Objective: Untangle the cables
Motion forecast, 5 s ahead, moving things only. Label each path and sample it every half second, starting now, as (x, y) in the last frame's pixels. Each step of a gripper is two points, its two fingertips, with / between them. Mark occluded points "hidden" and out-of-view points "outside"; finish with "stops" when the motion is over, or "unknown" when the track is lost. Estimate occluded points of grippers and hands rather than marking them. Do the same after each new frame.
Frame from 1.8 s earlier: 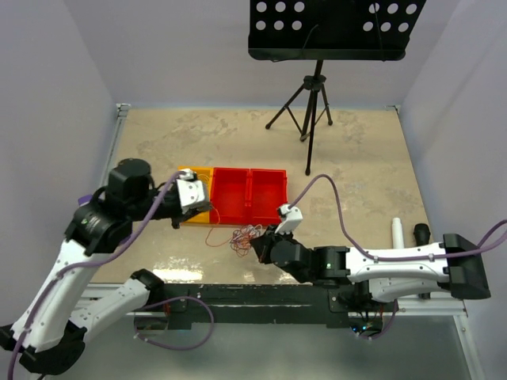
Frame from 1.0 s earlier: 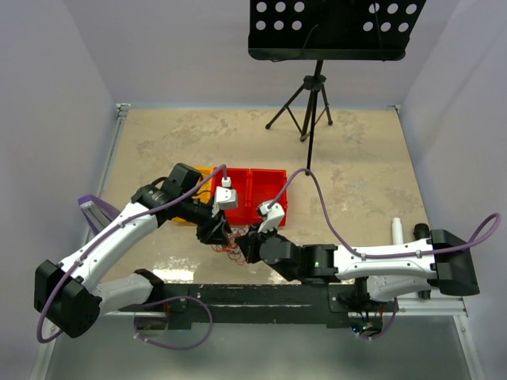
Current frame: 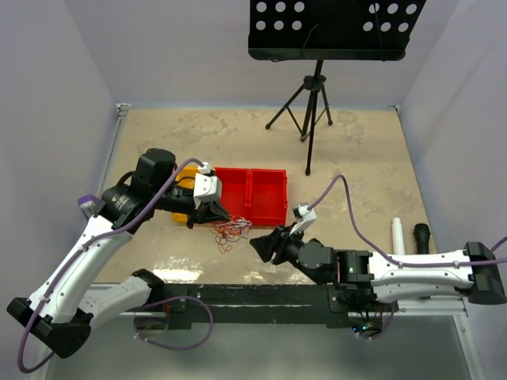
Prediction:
orange cable: (227, 233) (221, 225) (216, 224) (213, 231) (209, 233) (207, 233) (209, 236) (212, 235) (212, 219) (203, 198) (179, 184)
long white cable: (234, 229) (229, 223) (225, 220) (223, 226) (220, 226) (217, 225) (216, 226) (225, 225) (238, 217) (247, 205) (260, 193)
thin purple cable: (230, 233) (224, 226) (219, 225) (216, 231) (212, 232) (210, 233) (211, 238) (219, 238) (226, 226) (223, 209) (207, 192)
robot's left gripper: (230, 217)/(230, 217) (230, 210)/(230, 210) (224, 208)/(224, 209) (222, 217)/(222, 217) (221, 216)/(221, 217) (220, 220)/(220, 220) (217, 223)/(217, 223) (213, 217)/(213, 217) (201, 210)/(201, 210) (176, 174)/(176, 174) (123, 165)/(123, 165)
robot's right gripper: (251, 241)/(260, 238) (240, 235)/(250, 231) (236, 232)/(248, 222) (236, 228)/(249, 214) (232, 233)/(243, 218) (225, 231)/(237, 215) (224, 229)/(232, 217) (242, 226)/(242, 226) (269, 225)/(269, 225) (302, 218)/(302, 218) (335, 200)/(335, 200)

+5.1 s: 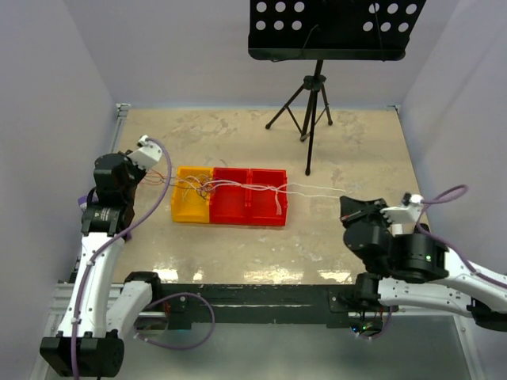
orange cable: (172, 181) (179, 185) (186, 195) (196, 232) (200, 245) (199, 244) (194, 242) (193, 240) (192, 236) (194, 232) (201, 219)
long white cable: (264, 190) (271, 189) (279, 190) (287, 196) (291, 192) (290, 194) (278, 201) (258, 215) (239, 231) (228, 228) (238, 215)
thin purple cable: (204, 188) (199, 192) (196, 202) (199, 235) (200, 244) (197, 242) (193, 244) (193, 247) (192, 246) (196, 242) (212, 225)
robot's left gripper: (120, 165)/(120, 165) (143, 156)/(143, 156) (160, 159)/(160, 159) (172, 203)/(172, 203) (164, 221)/(164, 221) (165, 225)/(165, 225) (180, 217)/(180, 217) (184, 210)/(184, 211) (184, 209)/(184, 209) (185, 208)/(185, 208) (181, 203)/(181, 203)
robot's right gripper: (344, 196)/(344, 196) (370, 184)/(370, 184) (374, 174)/(374, 174) (360, 173)/(360, 173) (374, 154)/(374, 154) (394, 151)/(394, 151) (329, 174)/(329, 174) (244, 201)/(247, 198) (215, 234)/(222, 220) (212, 230)/(216, 224) (245, 207)/(245, 207)

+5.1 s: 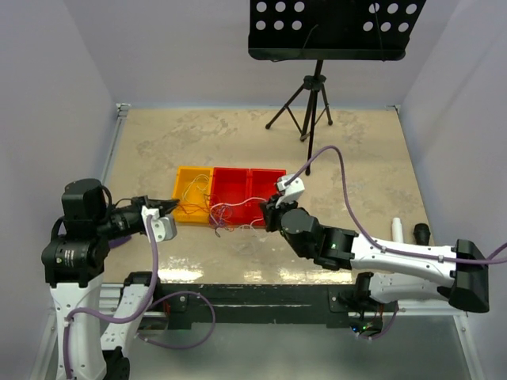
orange cable: (204, 213) (200, 228) (203, 252) stops
long white cable: (245, 211) (280, 199) (305, 187) (262, 172) (212, 156) (195, 164) (187, 158) (184, 153) (189, 173) (193, 187) (192, 196)
thin purple cable: (219, 217) (208, 231) (205, 254) stops
robot's left gripper: (179, 201)/(179, 201) (174, 216)/(175, 216) (175, 234)/(175, 235) (184, 236)/(184, 237) stops
robot's right gripper: (262, 202)/(262, 202) (320, 173)/(320, 173) (346, 151)/(346, 151) (274, 120)/(274, 120) (224, 102)/(224, 102) (196, 113)/(196, 113) (179, 106)/(179, 106) (182, 94)/(182, 94) (188, 122)/(188, 122) (206, 164)/(206, 164) (194, 178)/(194, 178)

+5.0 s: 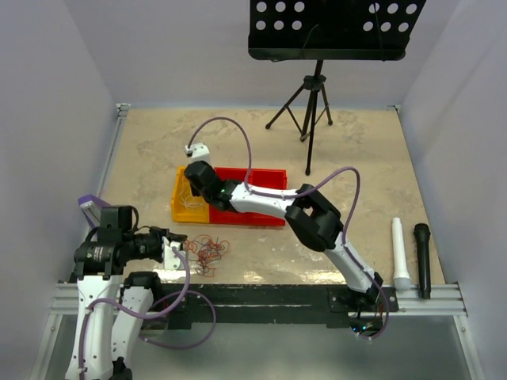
orange cable: (205, 253) (205, 252) (206, 249) (202, 244) (198, 245) (198, 247) (201, 242) (198, 228) (189, 216) stops
thin purple cable: (206, 254) (206, 254) (207, 252) (204, 248) (199, 249) (200, 251) (203, 247) (199, 236) (191, 228) stops
robot's left gripper: (187, 237)/(187, 237) (187, 236)/(187, 236) (187, 236)/(187, 236) (189, 209)/(189, 209) (189, 217)/(189, 217) (190, 220)/(190, 221) (188, 216)/(188, 217) (182, 201)/(182, 201) (174, 195)/(174, 195) stops
robot's right gripper: (196, 180)/(196, 180) (191, 184)/(197, 182) (187, 172)/(200, 168) (228, 209)/(244, 202) (220, 236)/(233, 226) (219, 238)/(230, 228) (228, 231)/(239, 224) (226, 243)/(234, 236) (184, 258)/(196, 246) (174, 242)/(187, 232) (176, 230)/(179, 228)

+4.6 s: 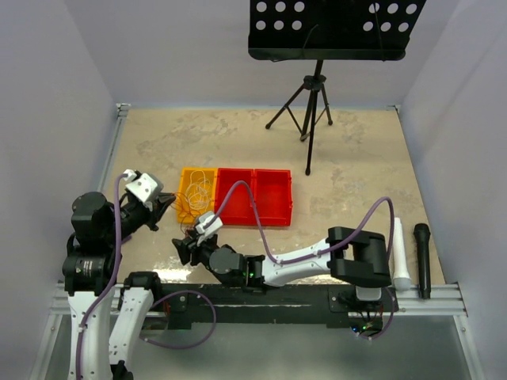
orange cable: (189, 215) (190, 217) (201, 215) (203, 223) (201, 239) (209, 240) (206, 242) stops
thin purple cable: (191, 229) (191, 233) (213, 229) (239, 217) (271, 199) (317, 186) (354, 179) (355, 178) (305, 185) (267, 187) (271, 177)
robot's left gripper: (174, 195)/(174, 195) (177, 197)/(177, 197) (167, 186)/(167, 186) (165, 196)/(165, 196) (167, 218)/(167, 219) (167, 229)/(167, 229) (155, 232)/(155, 233) (154, 229)/(154, 230) (166, 218)/(166, 218) (168, 222)/(168, 222) (169, 223)/(169, 223)
robot's right gripper: (173, 239)/(186, 230) (177, 229)/(178, 228) (218, 238)/(218, 238) (280, 207)/(280, 207) (333, 179)/(333, 179) (360, 168)/(360, 168) (402, 151)/(402, 151) (437, 143)/(437, 143) (335, 151)/(335, 151) (285, 159)/(285, 159) (274, 138)/(274, 138)

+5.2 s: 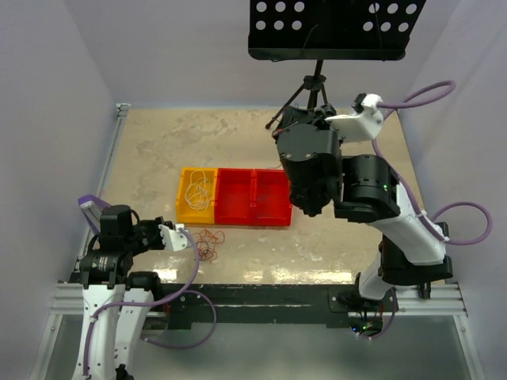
thin purple cable: (276, 174) (295, 170) (284, 223) (277, 171) (277, 185) (263, 206) (258, 186) (261, 179) (265, 175) (273, 163) (287, 158)
robot's left gripper: (169, 223)/(169, 223) (169, 224)/(169, 224) (169, 229)/(169, 229) (170, 233)/(170, 233) stops
robot's right gripper: (291, 107)/(291, 107) (313, 133)/(313, 133) (303, 196)/(303, 196) (298, 119)/(298, 119) (293, 133)/(293, 133) (282, 143)/(282, 143) (241, 127)/(241, 127) (266, 113)/(266, 113) (271, 115)/(271, 115) (280, 100)/(280, 100) (294, 96)/(294, 96)

